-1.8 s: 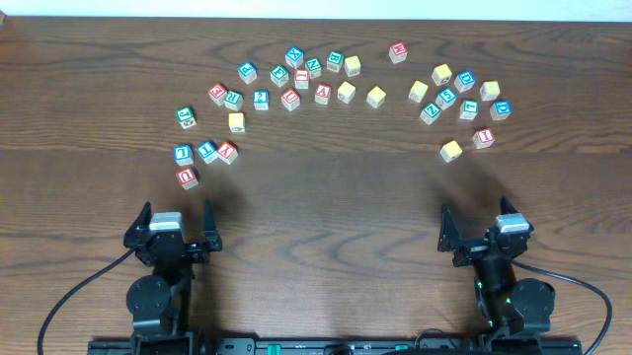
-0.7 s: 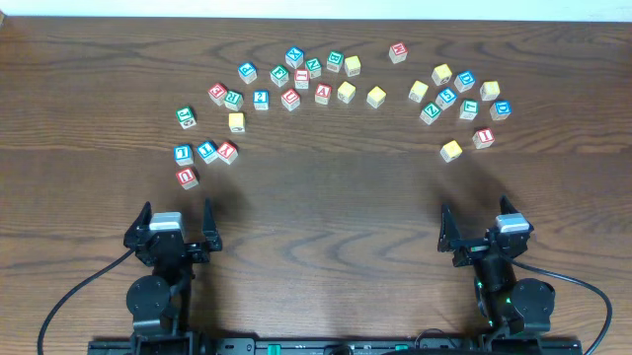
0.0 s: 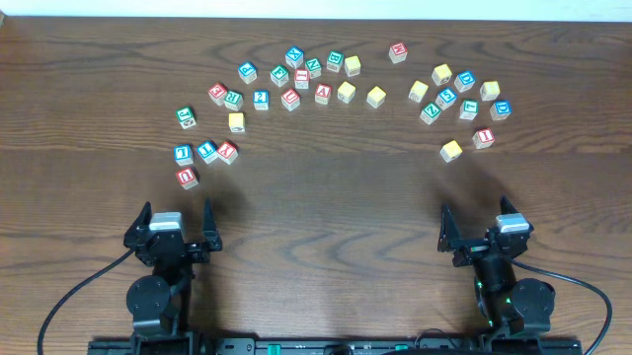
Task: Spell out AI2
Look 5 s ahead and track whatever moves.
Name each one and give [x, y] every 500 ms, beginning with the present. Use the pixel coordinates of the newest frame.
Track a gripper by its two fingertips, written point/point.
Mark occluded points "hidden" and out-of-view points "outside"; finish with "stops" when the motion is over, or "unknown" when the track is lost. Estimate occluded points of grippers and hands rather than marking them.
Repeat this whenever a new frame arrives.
robot's left gripper: [151, 205]/[205, 201] [151, 205]/[205, 201] [151, 205]/[205, 201] [151, 205]/[205, 201] [151, 205]/[205, 201] [151, 205]/[205, 201] [152, 205]/[206, 201] [147, 185]/[203, 183] [151, 142]/[207, 143] [160, 103]/[213, 103] [198, 83]/[247, 87]
robot's right gripper: [445, 205]/[498, 198] [445, 205]/[498, 198] [445, 205]/[498, 198] [445, 205]/[498, 198] [445, 205]/[498, 198] [445, 205]/[498, 198] [447, 202]/[500, 195] [455, 197]/[515, 185] [457, 164]/[518, 149] [443, 142]/[495, 129] [436, 139]/[484, 129]

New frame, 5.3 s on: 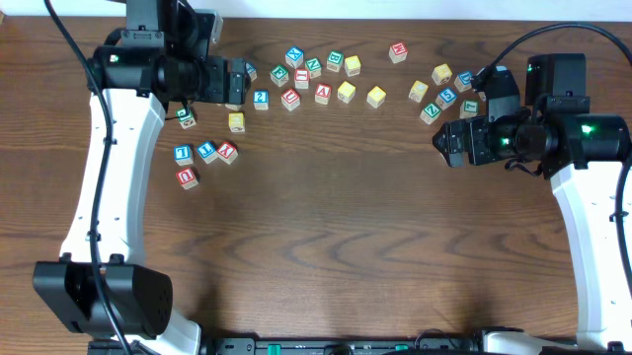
robot's left gripper: [199, 76]/[248, 80] [264, 63]/[310, 69] [299, 78]/[330, 81] [310, 77]/[336, 79] [310, 86]/[333, 88] [311, 82]/[332, 84] [311, 80]/[331, 82] [309, 91]/[328, 93] [312, 90]/[326, 91] [313, 90]/[324, 91] [309, 83]/[321, 83]

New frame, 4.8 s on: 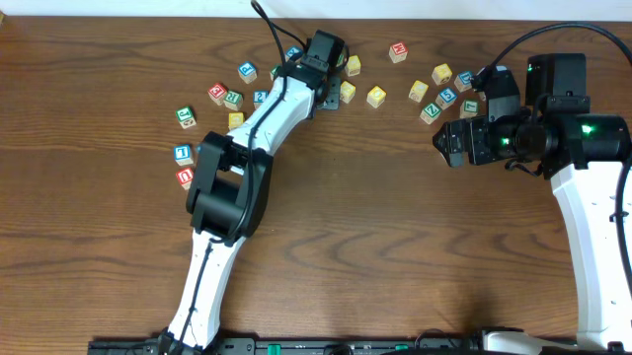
red letter A block: hidden hidden [291, 120] [306, 150] hidden hidden hidden hidden [315, 152] stops
robot's left gripper: [312, 92]/[322, 93] [296, 74]/[309, 73] [283, 116]/[296, 115] [295, 152]/[307, 152] [312, 161]/[323, 160] [312, 148]/[323, 147] [310, 150]/[322, 149] [307, 150]/[325, 150] [297, 117]/[319, 116] [257, 112]/[280, 109] [251, 113]/[274, 112]

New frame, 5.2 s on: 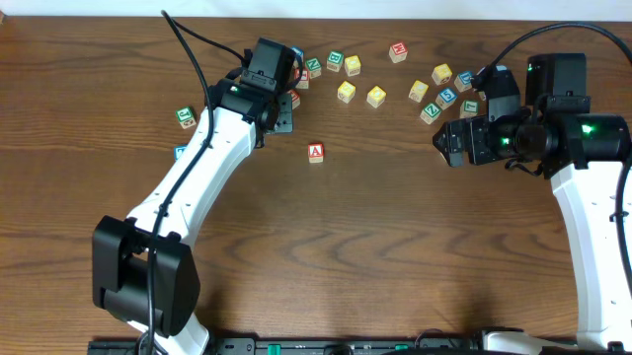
robot's left gripper: [253, 113]/[276, 112] [255, 112]/[278, 111] [255, 112]/[279, 112] [257, 107]/[280, 107] [258, 106]/[281, 105] [258, 105]/[281, 104] [258, 104]/[281, 103] [259, 102]/[282, 101] [259, 101]/[282, 100] [240, 101]/[263, 99] [222, 103]/[246, 99]
robot's right gripper: [436, 139]/[484, 129] [436, 134]/[485, 123] [438, 114]/[488, 103] [482, 132]/[527, 136] [482, 130]/[512, 131] [473, 133]/[493, 133] [473, 137]/[485, 137] [476, 136]/[484, 136] [455, 103]/[464, 104] [373, 111]/[382, 110] [349, 122]/[358, 122]

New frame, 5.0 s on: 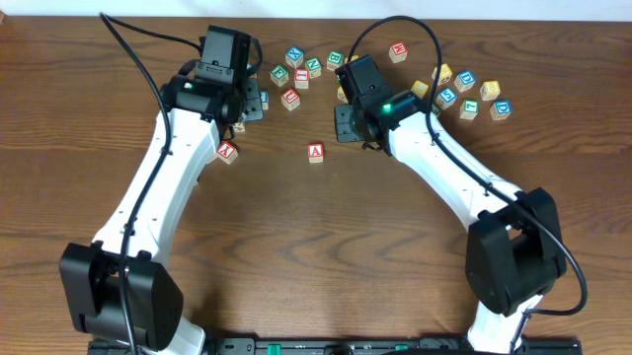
robot's left gripper: [222, 103]/[246, 99] [221, 105]/[245, 102] [221, 107]/[245, 103] [221, 107]/[245, 104] [221, 107]/[245, 104] [223, 88]/[250, 84] [235, 66]/[263, 63] [248, 78]/[268, 77] [251, 94]/[270, 93] [252, 89]/[271, 89] [253, 95]/[272, 94]
robot's right gripper: [349, 122]/[358, 122] [338, 144]/[347, 143] [334, 152]/[346, 151] [329, 149]/[342, 149] [327, 130]/[344, 129] [362, 112]/[384, 116] [361, 117]/[391, 122] [362, 125]/[395, 130] stops

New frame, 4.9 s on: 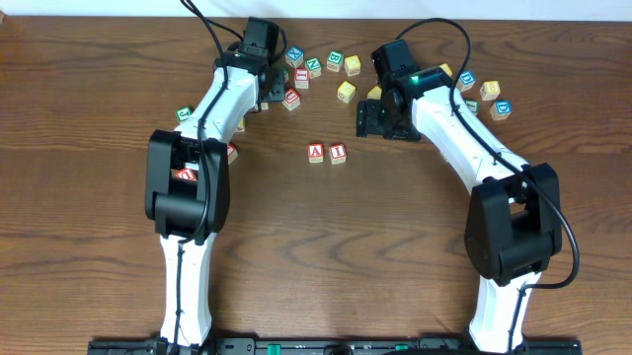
blue number 2 block: [261, 100] hidden hidden hidden hidden hidden hidden [360, 153] stops
robot's left gripper: [253, 90]/[272, 89] [259, 95]/[270, 95] [254, 80]/[265, 79] [299, 98]/[311, 98] [356, 130]/[368, 132] [359, 148]/[370, 148] [354, 147]/[368, 147] [352, 144]/[371, 143] [328, 105]/[351, 104] [270, 123]/[272, 122] [276, 154]/[277, 153]
robot's right gripper: [362, 128]/[397, 132] [361, 129]/[398, 132] [362, 124]/[395, 127] [409, 100]/[442, 110] [462, 92]/[498, 108] [462, 100]/[499, 115] [461, 101]/[500, 116] [461, 102]/[500, 118] [458, 101]/[502, 118] [421, 124]/[422, 124] [391, 136]/[391, 136]

